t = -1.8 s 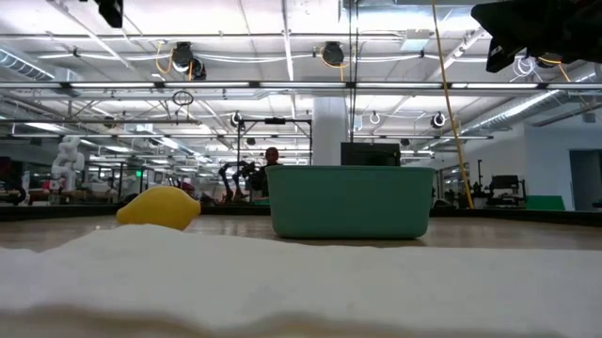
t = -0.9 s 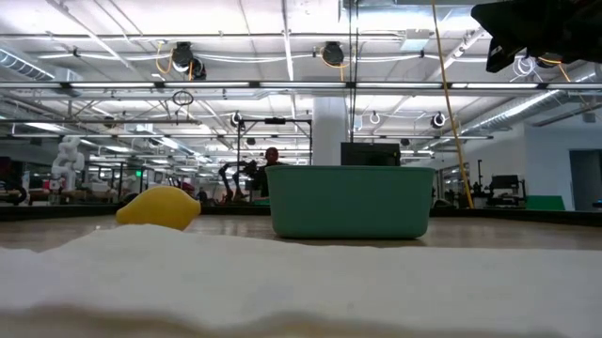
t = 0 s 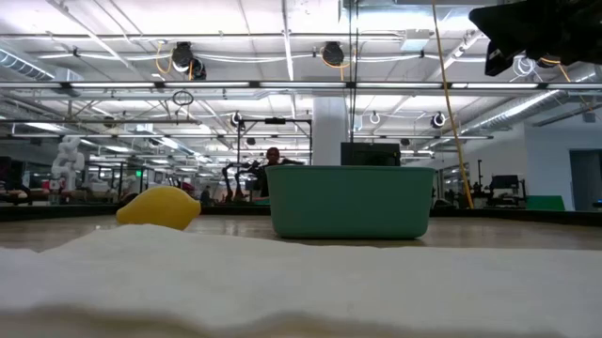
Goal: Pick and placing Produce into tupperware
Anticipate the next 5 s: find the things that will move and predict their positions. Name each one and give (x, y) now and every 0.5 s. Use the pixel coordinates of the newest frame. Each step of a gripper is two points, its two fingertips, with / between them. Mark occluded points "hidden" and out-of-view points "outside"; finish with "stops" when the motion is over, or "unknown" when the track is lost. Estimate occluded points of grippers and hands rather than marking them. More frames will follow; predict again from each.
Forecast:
robot's left gripper: outside outside outside outside outside outside (174, 7)/outside (182, 65)/(169, 35) (193, 97)/(191, 80) (175, 128)/(173, 112) (169, 164)/(164, 143)
robot's right gripper: (471, 16)/(471, 16) (467, 22)/(467, 22) (466, 22)/(466, 22) (466, 23)/(466, 23) (466, 23)/(466, 23) stops

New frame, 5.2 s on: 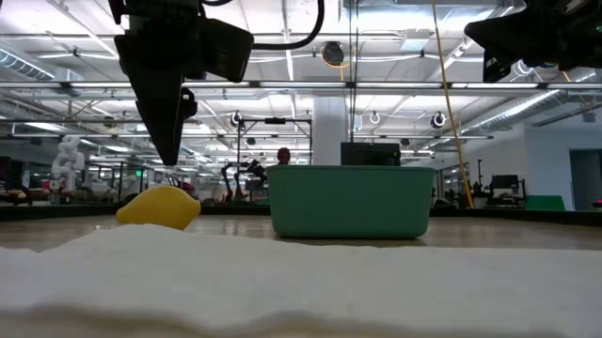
yellow lemon: (159, 208) (159, 208) (159, 208) (159, 208) (159, 208) (161, 208) (165, 208) (169, 208) (171, 208) (178, 190) (197, 148)
robot's left gripper: (173, 165)/(168, 145) (187, 167)/(183, 148) (173, 194)/(161, 180) (180, 194)/(171, 181) (178, 195)/(174, 181) (174, 213)/(170, 202) (173, 231)/(163, 225) (172, 230)/(164, 225) (171, 230)/(163, 225) (174, 214)/(165, 207) (199, 164)/(189, 152)

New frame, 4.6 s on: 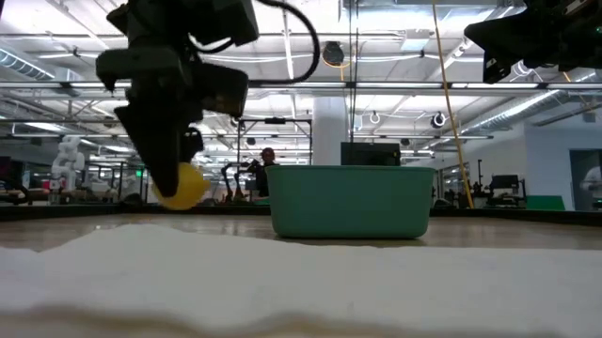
yellow lemon: (180, 186) (201, 138) (216, 89) (212, 48) (209, 30) (225, 23) (260, 25) (302, 43) (338, 69) (360, 95) (366, 116)
robot's left gripper: (182, 204)/(172, 196) (200, 154)/(189, 142) (223, 114)/(217, 101) (216, 61)/(212, 44) (201, 46)/(199, 30) (228, 38)/(227, 17) (263, 50)/(263, 27) (307, 61)/(307, 38) (345, 90)/(344, 65) (360, 117)/(359, 84) (361, 154)/(366, 127)

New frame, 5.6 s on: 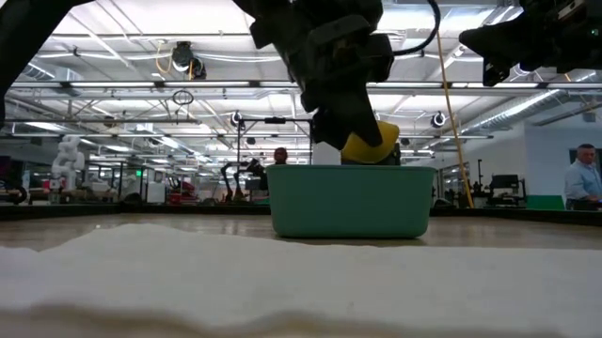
yellow lemon: (371, 142) (377, 161) hidden hidden (372, 184) hidden hidden hidden hidden hidden hidden
robot's left gripper: (369, 161)/(375, 144) (378, 185)/(383, 172) (376, 204)/(374, 195) (374, 204)/(368, 197) (378, 203)/(370, 196) (386, 198)/(381, 191) (383, 205)/(382, 197) (380, 220)/(381, 214) (381, 221)/(378, 216) (380, 221)/(375, 218) (372, 209)/(366, 208)

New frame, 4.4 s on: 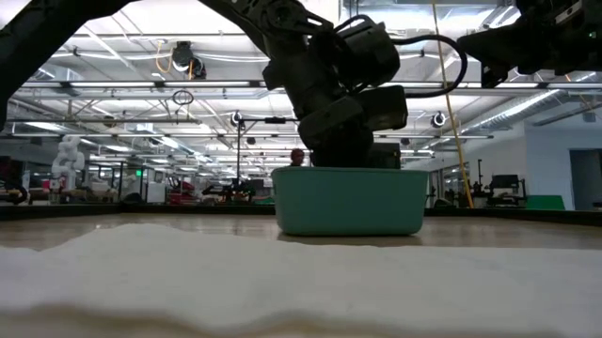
robot's left gripper: (380, 222)/(376, 218) (370, 218)/(364, 219) (372, 178)/(367, 173) (366, 178)/(366, 178) (358, 135)/(357, 133) (317, 72)/(316, 69) (290, 81)/(290, 77) (279, 117)/(279, 113) (266, 138)/(266, 134) (251, 157)/(251, 155) (248, 162)/(247, 159)
robot's right gripper: (457, 44)/(457, 44) (457, 44)/(457, 44) (457, 44)/(457, 44) (457, 44)/(457, 44) (457, 44)/(457, 44) (457, 45)/(457, 45) (455, 45)/(455, 45) (453, 50)/(453, 50) (451, 52)/(451, 52) (435, 85)/(435, 85) (439, 131)/(439, 131)

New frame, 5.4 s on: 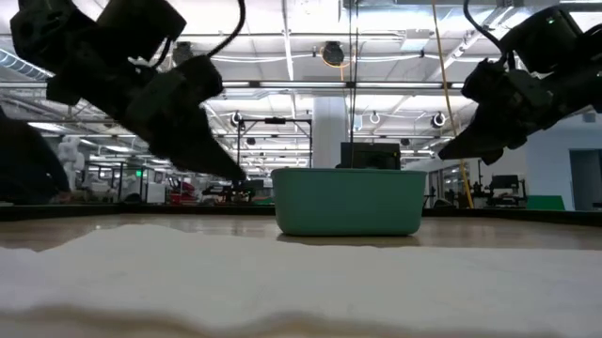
robot's left gripper: (247, 178)/(247, 176) (257, 184)/(257, 181) (260, 183)/(261, 180) stops
robot's right gripper: (437, 155)/(437, 155) (429, 169)/(429, 169) (425, 180)/(425, 180) (418, 180)/(418, 180) (411, 195)/(411, 195) (405, 193)/(405, 193) (398, 188)/(398, 188) (400, 189)/(400, 189) (402, 189)/(402, 189) (404, 187)/(404, 187) (405, 183)/(405, 183)

